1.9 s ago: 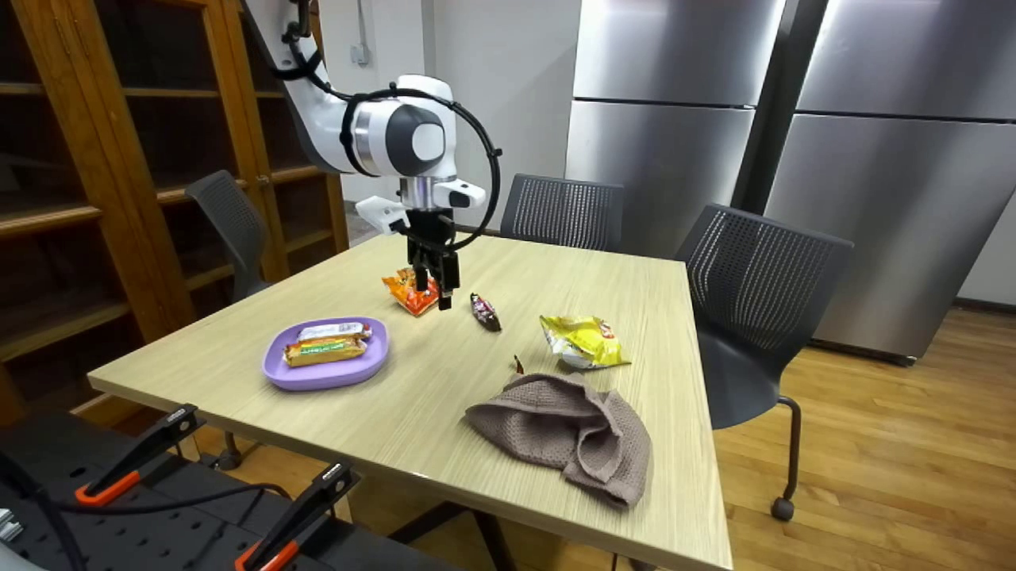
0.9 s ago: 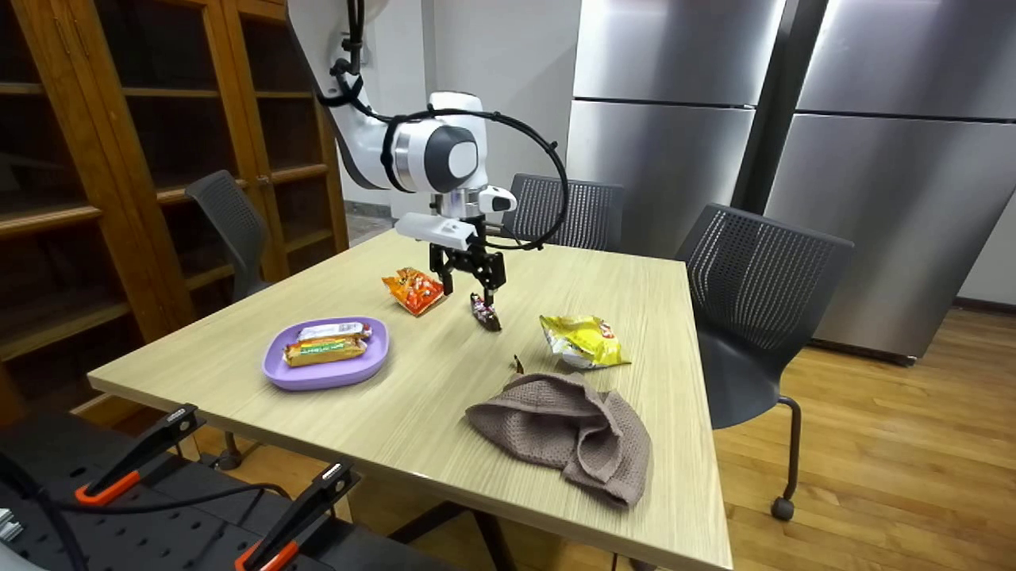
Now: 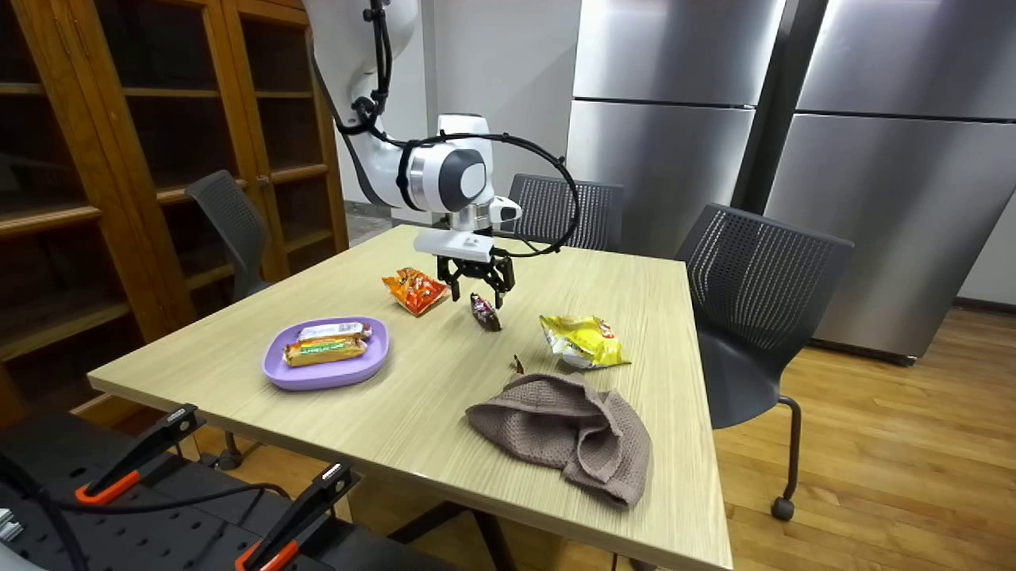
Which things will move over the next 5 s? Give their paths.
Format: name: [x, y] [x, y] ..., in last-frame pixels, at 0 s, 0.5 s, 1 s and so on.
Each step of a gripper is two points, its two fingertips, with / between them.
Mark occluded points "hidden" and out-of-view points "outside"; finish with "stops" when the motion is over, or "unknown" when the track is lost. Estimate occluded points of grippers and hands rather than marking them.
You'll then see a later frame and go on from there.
dark brown candy bar: [484, 312] [484, 312] [481, 312] [482, 311] [483, 309] [483, 309] [483, 301] [465, 300] [447, 299] [426, 302] [408, 307]
gripper: [498, 308]/[457, 302] [498, 311]/[459, 306] [497, 314]/[469, 310] [492, 308]/[481, 306] [494, 305]/[488, 304] [493, 306]/[488, 306] [493, 300]/[488, 299] [481, 295]/[476, 294] [460, 294]/[455, 293] [440, 300]/[436, 298] [420, 305]/[417, 303]

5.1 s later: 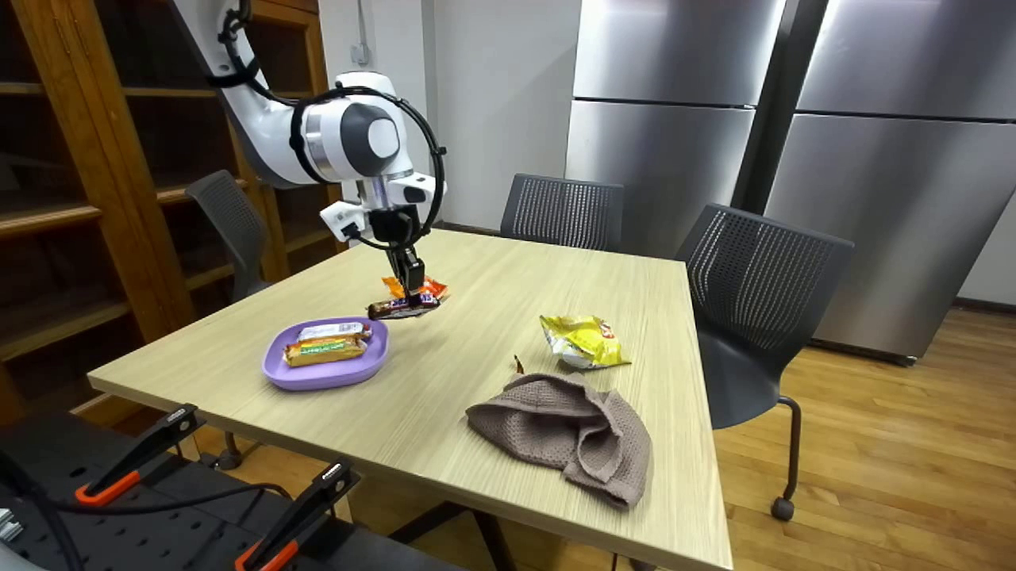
dark brown candy bar: [403, 308] [390, 311] [370, 319] [348, 332] [332, 342] [327, 353] [322, 362] stops
gripper: [416, 306]/[413, 304] [403, 308]/[401, 306] [385, 316]/[383, 314] [363, 330]/[361, 328] [346, 340]/[344, 337] [341, 352]/[339, 350] [337, 362]/[335, 359] [338, 362]/[334, 356] [341, 361]/[332, 345] [352, 352]/[342, 333] [374, 342]/[364, 323]

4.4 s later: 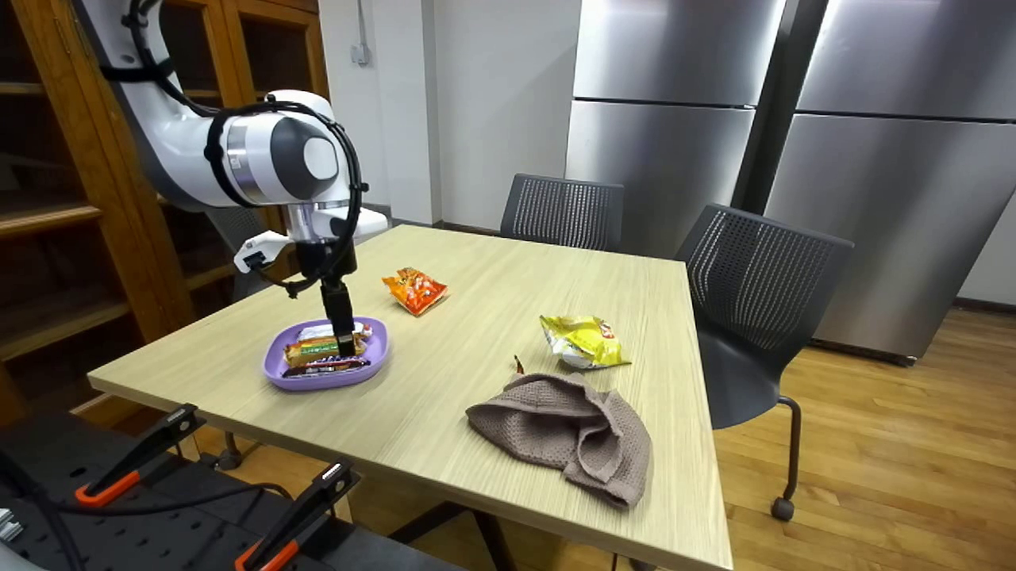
gripper: [349, 354]/[339, 336] [368, 344]/[359, 325] [400, 338]/[390, 318] [431, 343]/[423, 321] [453, 351]/[447, 327] [477, 362]/[469, 335] [500, 375]/[489, 346] [519, 398]/[505, 364] [532, 429]/[515, 385] [533, 436]/[514, 388] [545, 436]/[524, 385]

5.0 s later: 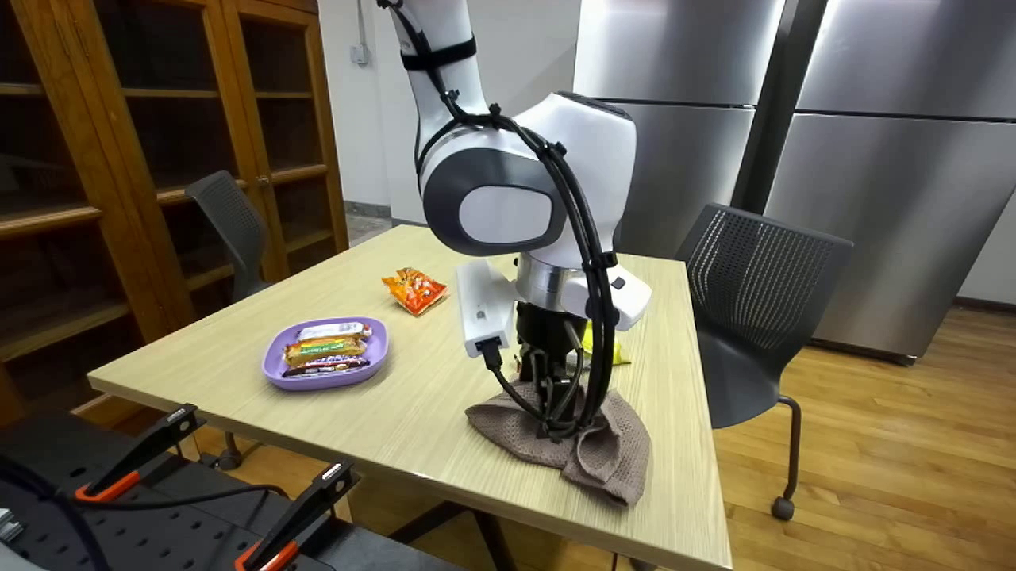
gray-brown towel: [568, 433] [568, 433] [568, 433] [568, 433] [569, 434] [570, 434] [568, 435] [560, 428] [545, 413] [530, 394] [514, 372]
gripper: [545, 436]/[524, 385] [550, 439]/[529, 387] [545, 437]/[527, 383] [549, 436]/[531, 383] [546, 425]/[538, 400] [544, 413]/[543, 411] [534, 405]/[533, 403] [521, 388]/[521, 387] [507, 368]/[507, 367] [501, 339]/[501, 338] [493, 316]/[492, 315]

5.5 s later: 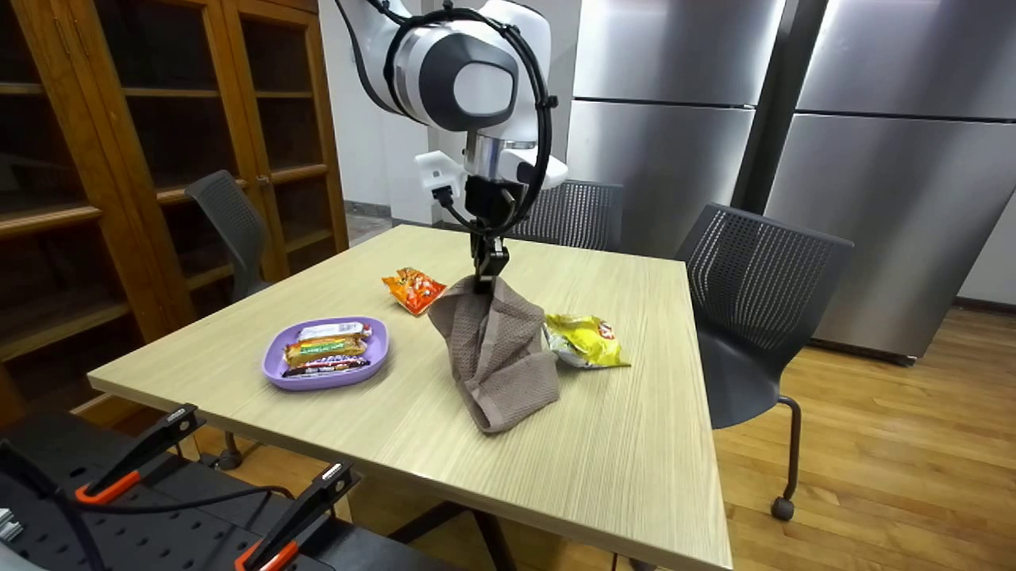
gray-brown towel: [497, 349] [475, 332] [454, 317] [436, 316] [417, 314] [401, 307] [383, 301] [365, 295] [343, 297] [329, 306] [326, 315]
gripper: [482, 294]/[481, 293] [466, 278]/[465, 277] [447, 265]/[447, 264] [425, 266]/[424, 265] [410, 263]/[409, 263] [394, 255]/[394, 254] [380, 251]/[379, 250] [362, 244]/[361, 244] [331, 252]/[330, 251] [310, 264]/[309, 263] [296, 281]/[294, 281]

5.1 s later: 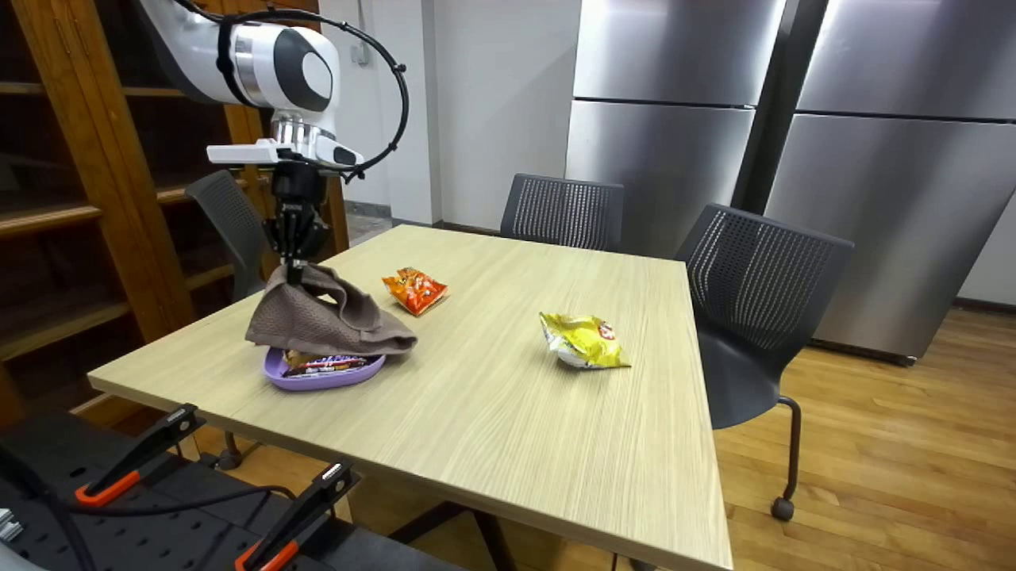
gripper: [295, 283]/[293, 283] [289, 296]/[288, 296] [296, 302]/[286, 301] [313, 297]/[277, 293] [318, 294]/[272, 289] [320, 293]/[270, 289] [319, 293]/[269, 288] [320, 299]/[270, 294] [313, 314]/[262, 308] [309, 323]/[257, 317] [301, 333]/[249, 326]

